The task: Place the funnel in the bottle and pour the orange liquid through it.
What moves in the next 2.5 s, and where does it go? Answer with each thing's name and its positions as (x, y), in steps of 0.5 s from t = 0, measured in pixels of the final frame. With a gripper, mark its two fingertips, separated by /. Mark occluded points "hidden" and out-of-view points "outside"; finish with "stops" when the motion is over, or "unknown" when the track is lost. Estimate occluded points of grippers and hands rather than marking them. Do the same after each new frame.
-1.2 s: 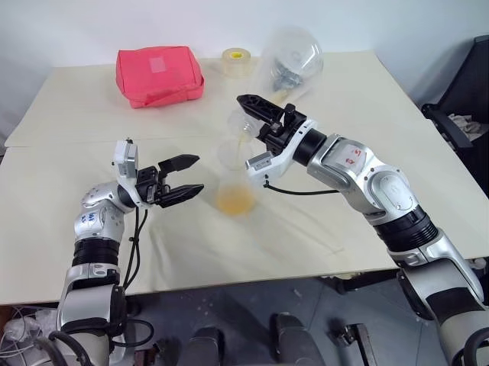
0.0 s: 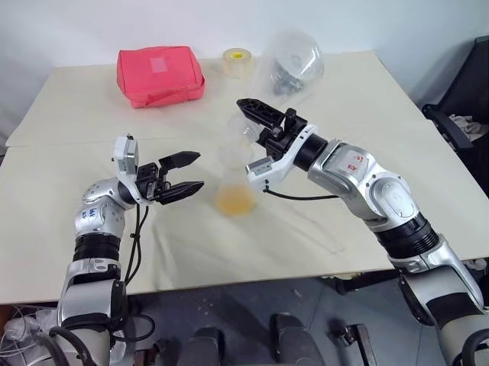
clear plastic pouring flask: (280, 81) (300, 100) (348, 120) (348, 162) (351, 163) (353, 166)
left gripper: (200, 154)/(204, 183) (201, 150)/(204, 179) (197, 150)/(202, 177) (192, 154)/(201, 177) (191, 157)/(203, 178) (192, 169)/(200, 194)
right gripper: (244, 116)/(237, 101) (276, 106)/(281, 86) (336, 89)/(373, 86) (338, 135)/(377, 131) (336, 135)/(384, 127) (320, 148)/(354, 116)

